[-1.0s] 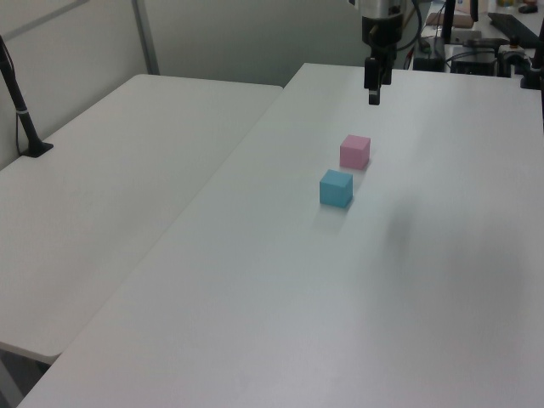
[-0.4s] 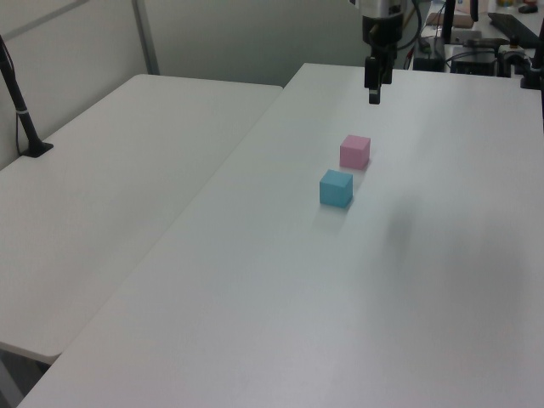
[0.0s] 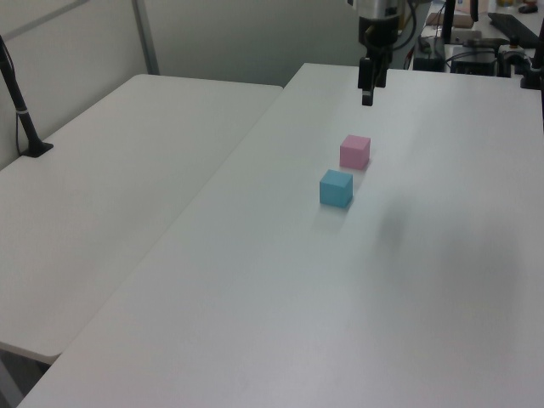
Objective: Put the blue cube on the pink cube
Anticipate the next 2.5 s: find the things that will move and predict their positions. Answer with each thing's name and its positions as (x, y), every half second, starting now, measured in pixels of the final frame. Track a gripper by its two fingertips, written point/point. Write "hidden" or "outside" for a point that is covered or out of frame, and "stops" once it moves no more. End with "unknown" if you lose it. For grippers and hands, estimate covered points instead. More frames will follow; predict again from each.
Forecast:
blue cube: (337, 189) (337, 189) (339, 176) (346, 146) (357, 125) (357, 128)
gripper: (381, 87)/(369, 105) (355, 139)/(339, 156) (346, 178)/(334, 198) (343, 160)/(335, 173) (364, 118)/(358, 129) (360, 120)/(350, 138)

